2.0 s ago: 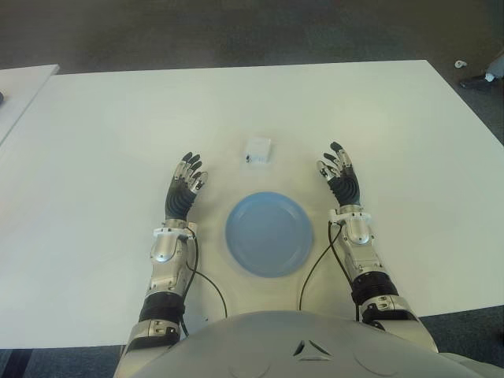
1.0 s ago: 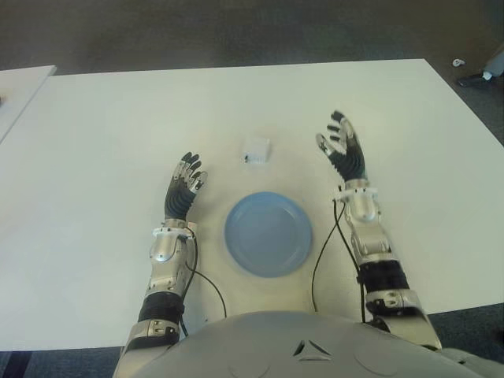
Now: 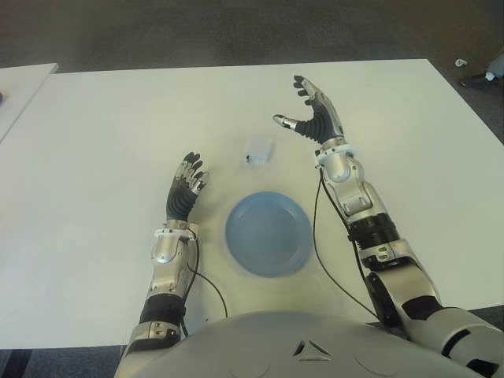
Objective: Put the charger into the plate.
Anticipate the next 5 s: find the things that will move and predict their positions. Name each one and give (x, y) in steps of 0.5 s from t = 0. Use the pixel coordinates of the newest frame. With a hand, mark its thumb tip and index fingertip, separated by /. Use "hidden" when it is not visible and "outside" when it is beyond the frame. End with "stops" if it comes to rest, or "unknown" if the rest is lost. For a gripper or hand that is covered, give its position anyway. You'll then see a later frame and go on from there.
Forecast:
white charger: (258, 150) (258, 150) (258, 150) (254, 150) (252, 150) (251, 150) (254, 151) (262, 150) (269, 148) stops
right robot hand: (275, 117)/(295, 76) (256, 135)/(269, 103) (245, 150)/(254, 128) (241, 159)/(247, 139) (239, 159)/(247, 139) (238, 159)/(247, 139) (244, 160)/(250, 139) (262, 161)/(261, 135) (282, 159)/(275, 129) (291, 158)/(280, 125) (297, 162)/(284, 127)

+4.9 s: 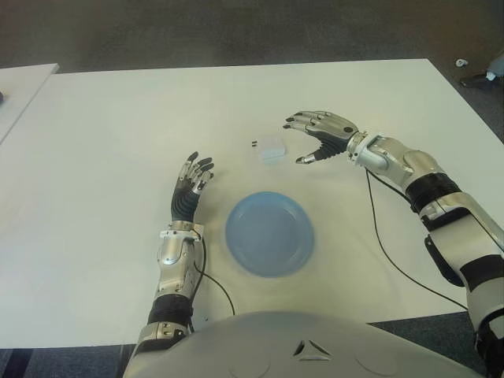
white charger: (270, 148) (270, 148) (270, 148) (270, 148) (269, 148) (267, 148) (267, 148) (267, 147) (268, 146) (281, 149) (290, 155)
right robot hand: (296, 161)/(283, 127) (299, 163)/(288, 127) (285, 155)/(280, 124) (269, 156)/(266, 128) (262, 160)/(260, 133) (256, 165)/(256, 138) (254, 165)/(255, 139) (255, 165)/(256, 139) (257, 166)/(258, 139) (280, 172)/(274, 143) (301, 182)/(288, 151)

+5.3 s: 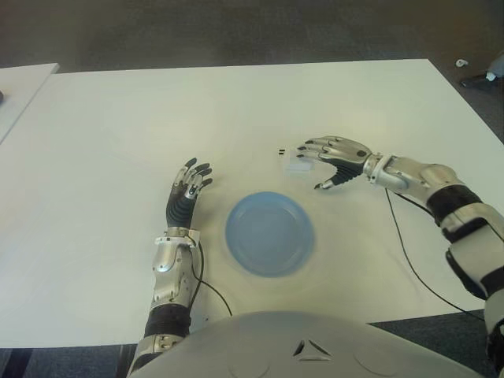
right robot hand: (314, 187)/(297, 156) (328, 196)/(308, 163) (333, 204)/(313, 169) (333, 204)/(315, 168) (321, 187)/(309, 153) (305, 167)/(301, 138) (296, 167)/(293, 142) (288, 169)/(286, 145) (286, 167)/(286, 143) (285, 163)/(286, 139) (287, 162)/(288, 139)

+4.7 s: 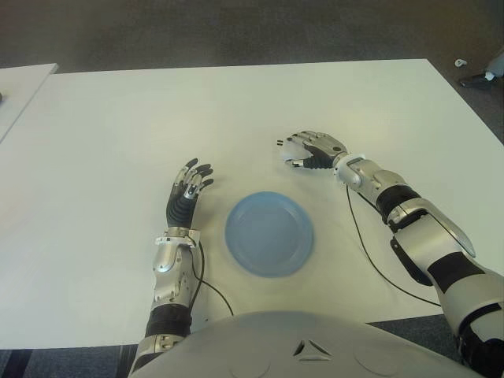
right robot hand: (286, 162)/(287, 139) (287, 162)/(289, 139) (289, 163)/(290, 139) (289, 163)/(291, 139) (289, 163)/(291, 139) (289, 162)/(291, 139) (289, 161)/(291, 137) (289, 158)/(292, 135) (289, 154)/(294, 131) (290, 147)/(295, 124) (288, 146)/(293, 122)

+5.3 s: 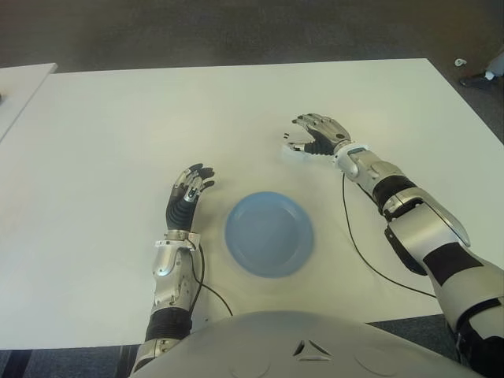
white charger: (298, 146) (298, 146) (299, 148) (299, 149) (299, 150) (302, 154) (309, 163) (317, 172) (324, 182) stops
right robot hand: (287, 145)/(292, 121) (284, 157)/(284, 132) (287, 167)/(286, 141) (290, 171)/(288, 144) (291, 172)/(289, 145) (296, 176)/(292, 148) (307, 187)/(301, 158) (317, 200)/(308, 169) (327, 213)/(315, 180) (325, 209)/(315, 175) (321, 193)/(316, 156)

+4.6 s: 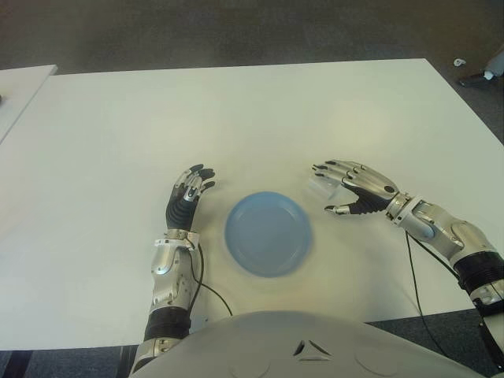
right robot hand: (324, 209)/(315, 174) (320, 189)/(316, 152) (317, 177)/(318, 138) (320, 173)/(322, 137) (322, 169)/(329, 139) (322, 167)/(333, 143) (319, 170)/(332, 148) (313, 180)/(326, 158) (310, 183)/(323, 162) (307, 186)/(321, 165) (305, 188)/(321, 167)

